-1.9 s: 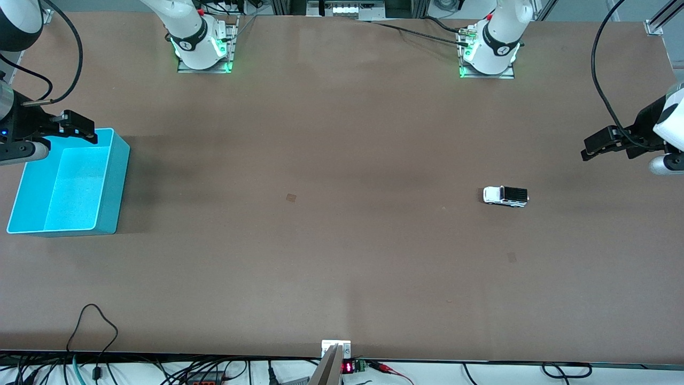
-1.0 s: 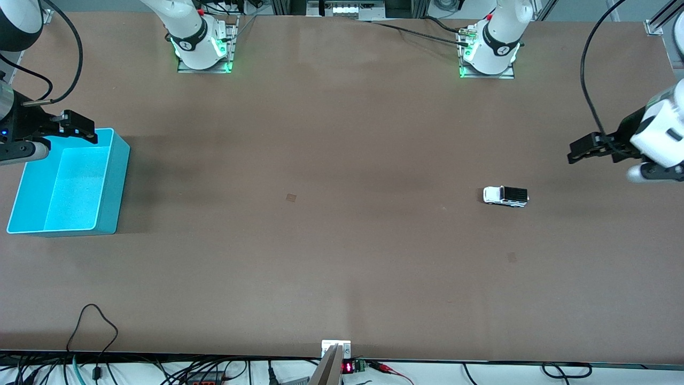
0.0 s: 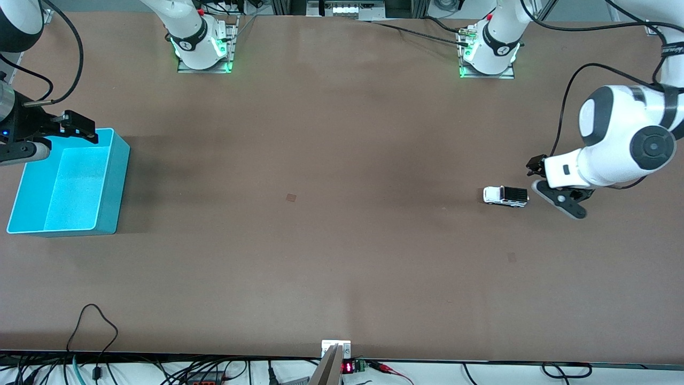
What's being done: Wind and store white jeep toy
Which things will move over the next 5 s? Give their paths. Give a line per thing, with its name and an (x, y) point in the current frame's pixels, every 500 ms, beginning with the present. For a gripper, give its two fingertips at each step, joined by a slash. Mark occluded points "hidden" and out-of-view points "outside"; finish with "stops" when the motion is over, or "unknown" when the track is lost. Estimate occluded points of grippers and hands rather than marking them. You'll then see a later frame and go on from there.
robot's left gripper: (531, 173)/(558, 193) (521, 176)/(536, 203) (514, 174)/(523, 201) (509, 181)/(515, 208) (509, 183)/(513, 210) (510, 180)/(513, 207) (511, 180)/(513, 207) (511, 180)/(514, 206) (510, 188)/(511, 202) (512, 188)/(512, 202) (516, 187)/(516, 201)

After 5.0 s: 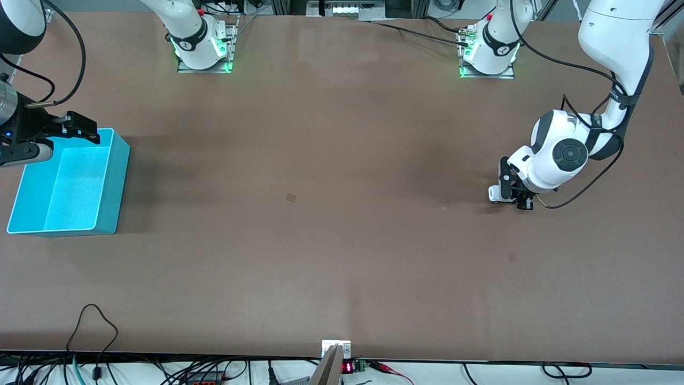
white toy jeep with black roof: (511, 195) (513, 195) (517, 195) (526, 195) (539, 194) (553, 194) (557, 194) (528, 194) (499, 194) (445, 194) (383, 194)
robot's left gripper: (516, 187)/(516, 201) (516, 187)/(517, 201) (521, 187)/(522, 201) (530, 186)/(532, 201) (545, 186)/(547, 200) (558, 186)/(560, 200) (566, 185)/(568, 200) (573, 183)/(576, 211) (584, 183)/(589, 213) (576, 188)/(580, 218) (557, 191)/(558, 221)

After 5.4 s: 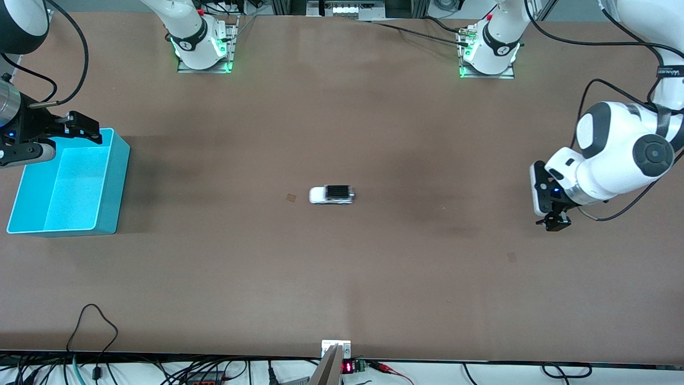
white toy jeep with black roof: (331, 195) (292, 195) (253, 195) (229, 196) stops
robot's left gripper: (535, 191)/(540, 222) (520, 191)/(537, 221) (520, 200)/(550, 220) (542, 211)/(580, 218) (575, 200)/(615, 196) (599, 171)/(640, 166) (595, 167)/(637, 163) (595, 166)/(637, 163) (589, 160)/(631, 157) stops
robot's right gripper: (56, 146)/(98, 140) (57, 147)/(99, 141) (62, 150)/(103, 144) (66, 152)/(106, 145) (75, 154)/(110, 136) (108, 170)/(133, 143) (180, 178)/(193, 150) (194, 188)/(202, 161) (214, 195)/(219, 168) (222, 201)/(226, 175) (229, 205)/(232, 179)

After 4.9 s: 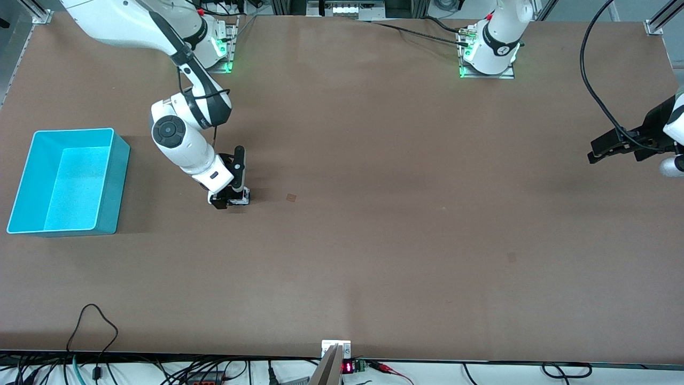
white toy jeep with black roof: (229, 196) (229, 196) (229, 196) (224, 198) (172, 200) (125, 189) (94, 171) (78, 162) (80, 165) (82, 169) (84, 172)
robot's left gripper: (592, 159)/(634, 157) (593, 159)/(635, 157) (593, 159)/(635, 157) (593, 159)/(635, 157) (589, 158)/(632, 156) (586, 155)/(629, 153) (589, 155)/(632, 153) (590, 155)/(634, 153) (594, 155)/(637, 152) (590, 150)/(633, 148) (589, 144)/(631, 142)
robot's right gripper: (228, 204)/(231, 178) (233, 207)/(235, 181) (235, 203)/(236, 189) (233, 205)/(235, 191) (172, 212)/(183, 198) (91, 196)/(109, 188) (69, 172)/(87, 170) (67, 173)/(84, 173) (71, 179)/(87, 179) stops

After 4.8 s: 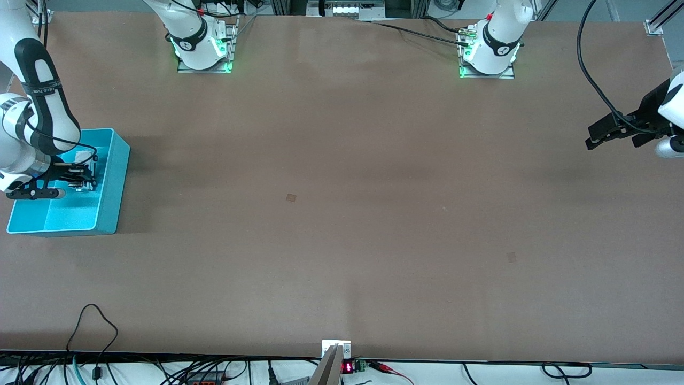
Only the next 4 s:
robot's right gripper: (74, 179)/(90, 179) (67, 179)/(93, 179) (48, 181)/(80, 181) (18, 174)/(55, 169) (4, 155)/(50, 149) (28, 128)/(74, 121) (52, 136)/(93, 132) (56, 140)/(99, 138) (55, 143)/(98, 142)

